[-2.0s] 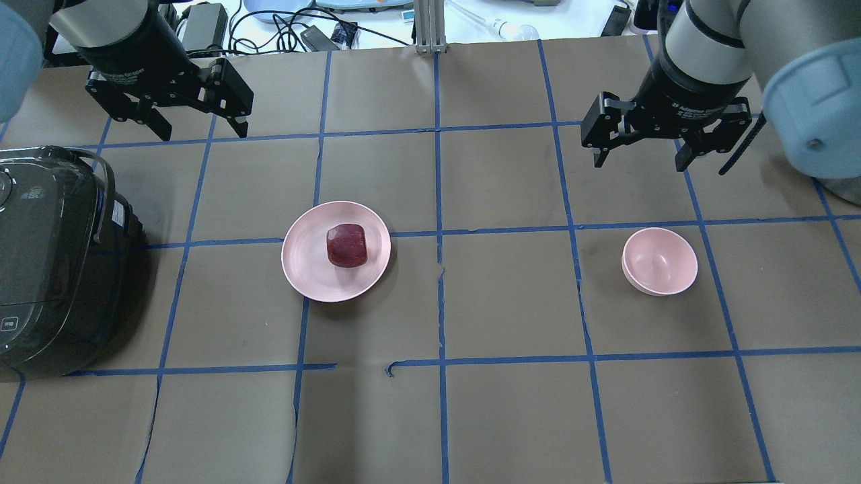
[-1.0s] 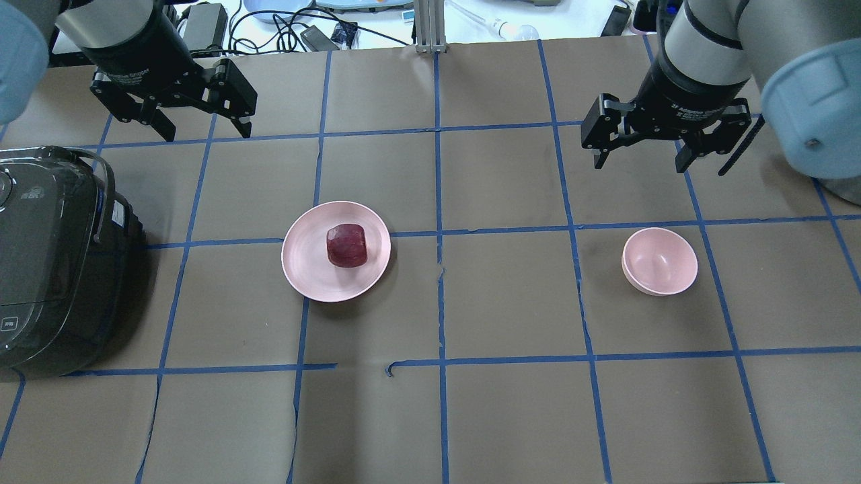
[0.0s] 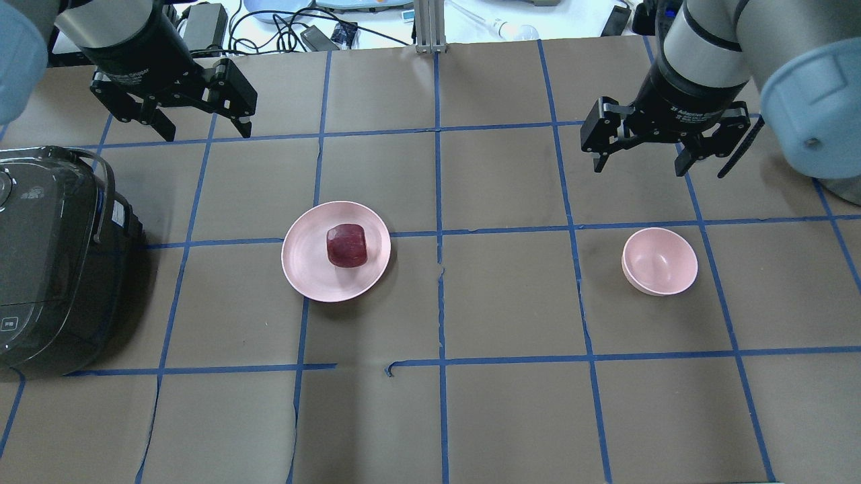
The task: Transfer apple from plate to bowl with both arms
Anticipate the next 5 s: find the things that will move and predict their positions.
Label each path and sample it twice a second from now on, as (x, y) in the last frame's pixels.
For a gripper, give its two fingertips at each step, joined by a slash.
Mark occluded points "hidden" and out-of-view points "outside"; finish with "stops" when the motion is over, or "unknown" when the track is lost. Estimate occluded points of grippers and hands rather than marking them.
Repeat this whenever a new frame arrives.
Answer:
dark red apple: (346, 246) (346, 246) (346, 246) (346, 246) (346, 246) (346, 246) (346, 246) (346, 246) (345, 246) (338, 248) (330, 236)
small pink bowl: (659, 261) (659, 261) (659, 261) (659, 261) (659, 261) (659, 261) (659, 261) (659, 261) (658, 260) (650, 255) (596, 244)
robot's left gripper: (177, 136)/(246, 132) (177, 137)/(246, 133) (178, 137)/(247, 133) (179, 137)/(248, 133) (214, 156)/(275, 149) (272, 189)/(326, 181) (307, 222)/(357, 216) (315, 237)/(363, 231) (317, 244)/(365, 237) (321, 252)/(358, 248) (314, 240)/(351, 236)
robot's right gripper: (600, 165)/(674, 169) (600, 166)/(675, 170) (601, 167)/(675, 171) (601, 167)/(675, 171) (616, 165)/(689, 168) (666, 170)/(732, 169) (685, 208)/(741, 211) (663, 251)/(713, 254) (672, 266)/(690, 267) (680, 262)/(684, 262) (627, 255)/(630, 255)

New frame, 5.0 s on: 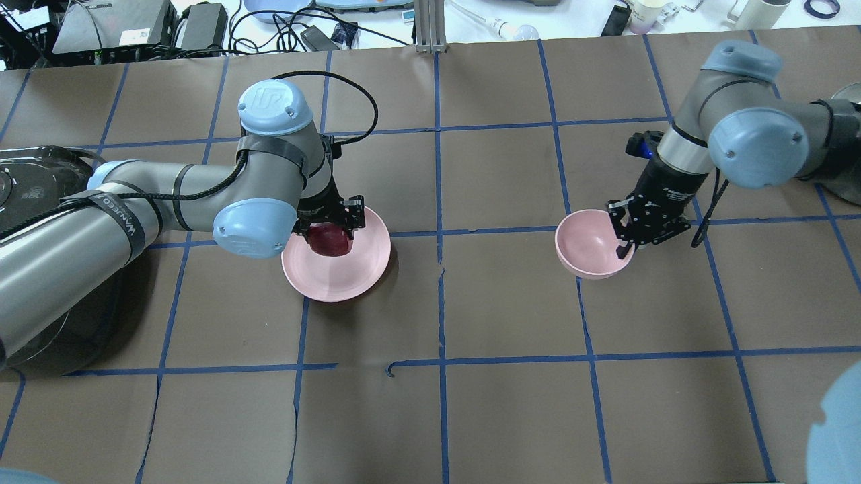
dark red apple: (330, 235) (328, 214) (333, 207) (359, 212) (385, 216) (431, 228) (472, 250) (487, 261) (491, 269) stops
small pink bowl: (593, 243) (513, 263) (487, 276) stops
robot's left gripper: (313, 239)/(351, 235) (312, 215)/(350, 212) (316, 210)/(354, 206) (330, 210)/(369, 206) (353, 217)/(393, 211) (410, 227)/(450, 219) (450, 252)/(490, 244) (462, 265)/(501, 257) (471, 270)/(509, 263) (467, 274)/(509, 267) (454, 261)/(506, 255)
robot's right gripper: (622, 255)/(624, 256) (541, 273)/(543, 273) (516, 282)/(519, 282) (505, 277)/(532, 279) (538, 235)/(590, 238) (581, 211)/(641, 211) (597, 204)/(663, 202) (600, 189)/(667, 187) (600, 178)/(669, 176) stops

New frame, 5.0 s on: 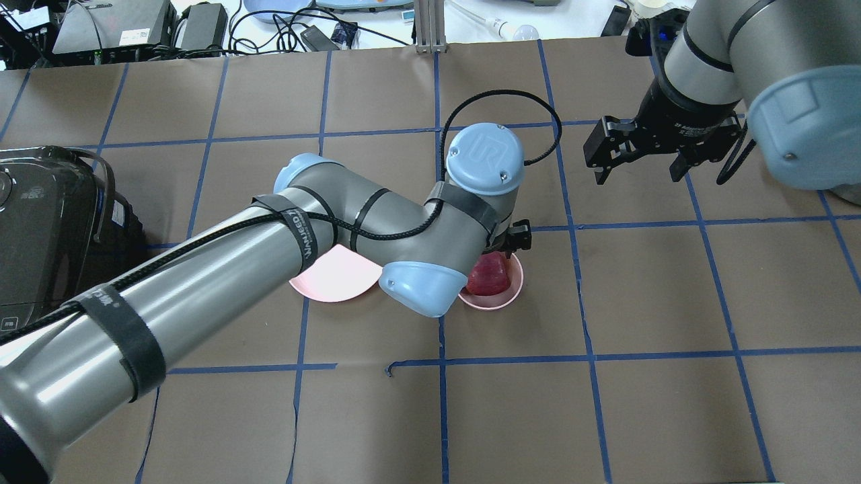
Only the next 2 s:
robot's left gripper: (452, 258)/(504, 252) (380, 209)/(436, 204) (271, 175)/(333, 169) (226, 145)/(293, 140) (199, 130)/(269, 124)

